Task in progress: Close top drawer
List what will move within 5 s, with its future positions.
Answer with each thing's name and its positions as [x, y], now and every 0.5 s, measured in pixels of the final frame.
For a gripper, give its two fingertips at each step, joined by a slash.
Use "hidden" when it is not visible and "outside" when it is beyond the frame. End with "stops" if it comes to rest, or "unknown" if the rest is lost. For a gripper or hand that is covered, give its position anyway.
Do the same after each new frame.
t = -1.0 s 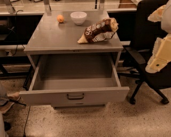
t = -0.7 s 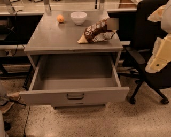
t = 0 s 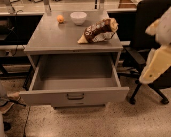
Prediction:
grey top drawer: [76, 79] [76, 79] [76, 79] [76, 79] [76, 79] [76, 79] [76, 79] [76, 72] [76, 70] [76, 69] [76, 65]
robot gripper: [142, 82]/[146, 32] [128, 107]/[132, 65] [123, 119]/[128, 81] [120, 125]/[124, 88] [118, 129]/[119, 92] [108, 124]/[109, 103] [98, 113]/[99, 108] [94, 101]/[94, 99] [92, 97]/[92, 96] [94, 90]/[94, 88] [96, 85]/[96, 83]

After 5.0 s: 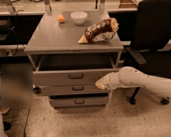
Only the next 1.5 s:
grey top drawer: [76, 65] [76, 62] [76, 59] [76, 59]
robot gripper: [96, 85]/[96, 83] [96, 78]/[97, 77] [98, 71]/[98, 70] [98, 70]/[98, 69]

